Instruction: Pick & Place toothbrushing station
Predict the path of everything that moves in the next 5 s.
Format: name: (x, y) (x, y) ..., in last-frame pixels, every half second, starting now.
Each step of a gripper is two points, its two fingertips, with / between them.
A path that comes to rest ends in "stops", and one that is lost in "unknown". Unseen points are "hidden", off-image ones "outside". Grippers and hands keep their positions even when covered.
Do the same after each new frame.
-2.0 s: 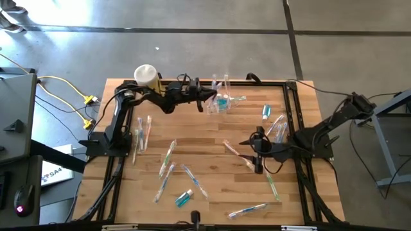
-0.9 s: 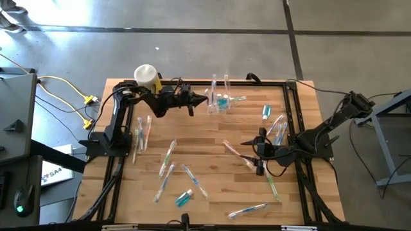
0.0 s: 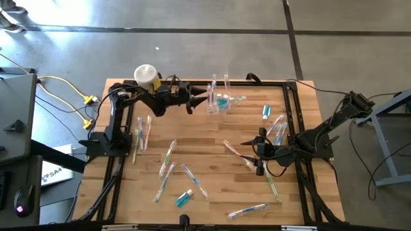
robot's left gripper: (207, 91)/(207, 98) (207, 95)/(206, 102) (197, 135)/(195, 145) (179, 174)/(179, 184) (185, 186)/(184, 197) (184, 184)/(184, 194) (184, 184)/(186, 196) (188, 186)/(188, 199) (190, 172)/(193, 185) (191, 171)/(195, 186) (189, 181)/(192, 199)
robot's right gripper: (240, 155)/(241, 145) (240, 155)/(241, 145) (238, 151)/(239, 141) (233, 149)/(232, 138) (231, 148)/(230, 137) (231, 148)/(230, 137) (232, 162)/(230, 152) (232, 182)/(229, 171) (239, 192)/(236, 181) stops

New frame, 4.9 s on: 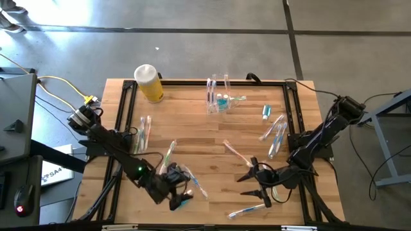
teal mouthwash bottle: (184, 198) (184, 198) (184, 198) hidden hidden hidden hidden hidden hidden hidden (223, 210)
robot's left gripper: (191, 180)/(193, 197) (185, 180)/(191, 197) (177, 186)/(185, 200) (180, 188)/(188, 203) (178, 189)/(186, 204) (178, 193)/(180, 199) (179, 192)/(180, 195) (207, 208)/(208, 212) (209, 208)/(210, 213) (213, 209)/(214, 214) (217, 210)/(217, 215)
robot's right gripper: (240, 193)/(237, 182) (240, 193)/(238, 182) (241, 193)/(238, 182) (241, 193)/(238, 182) (241, 193)/(238, 182) (241, 193)/(238, 182) (241, 193)/(238, 182) (239, 197)/(235, 186) (235, 210)/(230, 199) (232, 207)/(228, 196) (234, 211)/(231, 204)

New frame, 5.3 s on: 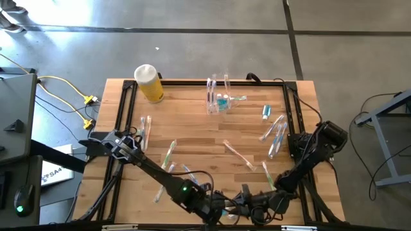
teal mouthwash bottle: (226, 210) (228, 210) (229, 209) (230, 209) (230, 204) (227, 177) (228, 142) (230, 114) hidden hidden hidden
robot's left gripper: (216, 211)/(217, 215) (216, 210)/(217, 215) (219, 207)/(220, 212) (221, 208)/(221, 213) (218, 195)/(218, 208) (196, 156)/(196, 166) (179, 137)/(179, 146) (187, 153)/(188, 163) (195, 165)/(195, 175) (200, 166)/(200, 176) (203, 159)/(203, 168)
robot's right gripper: (229, 212)/(226, 205) (229, 214)/(226, 207) (228, 211)/(225, 206) (228, 210)/(227, 208) (229, 207)/(228, 203) (229, 180)/(230, 176) (231, 142)/(233, 138) (232, 114)/(234, 110) (231, 102)/(233, 98) (229, 100)/(230, 97) (229, 104)/(230, 101)

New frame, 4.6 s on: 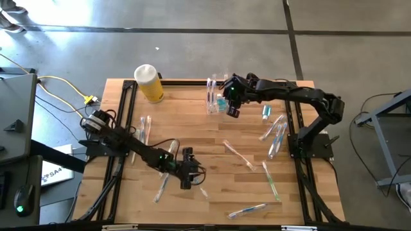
robot's right gripper: (229, 101)/(230, 98) (229, 104)/(230, 101) (229, 104)/(230, 101) (229, 105)/(230, 100) (231, 101)/(233, 93) (225, 111)/(226, 101) (231, 143)/(234, 134) (263, 121)/(271, 117) (260, 115)/(267, 114) (261, 117)/(269, 116) (261, 118)/(269, 117)

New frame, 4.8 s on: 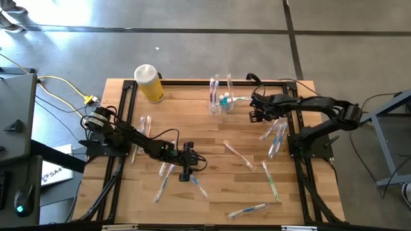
teal mouthwash bottle: hidden hidden hidden hidden hidden (266, 112) (250, 105) (236, 98) (229, 95) hidden hidden
robot's left gripper: (200, 161)/(199, 170) (199, 161)/(198, 170) (199, 161)/(198, 170) (199, 161)/(198, 170) (200, 161)/(199, 170) (200, 161)/(199, 170) (200, 161)/(199, 170) (199, 165)/(199, 173) (199, 163)/(198, 172) (193, 157)/(191, 165) (193, 154)/(189, 162)
robot's right gripper: (261, 118)/(269, 117) (263, 118)/(271, 117) (265, 117)/(269, 117) (271, 124)/(274, 123) (281, 127)/(284, 126) (275, 120)/(278, 119) (255, 111)/(257, 108) (242, 93)/(241, 91) (240, 89)/(238, 87) (228, 91)/(226, 89) (228, 94)/(225, 93)

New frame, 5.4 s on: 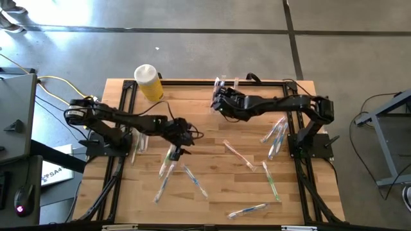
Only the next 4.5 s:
robot's left gripper: (194, 146)/(191, 154) (195, 143)/(192, 152) (195, 145)/(191, 153) (195, 146)/(191, 154) (195, 146)/(191, 154) (195, 146)/(191, 154) (196, 150)/(192, 158) (197, 166)/(192, 174) (190, 157)/(191, 166) (167, 137)/(173, 144)
robot's right gripper: (233, 90)/(230, 88) (231, 93)/(228, 92) (235, 94)/(232, 93) (237, 96)/(233, 95) (237, 99)/(231, 96) (231, 92)/(225, 89) (230, 85)/(230, 80) (230, 137)/(231, 133) (243, 165)/(244, 162) (240, 163)/(242, 160)

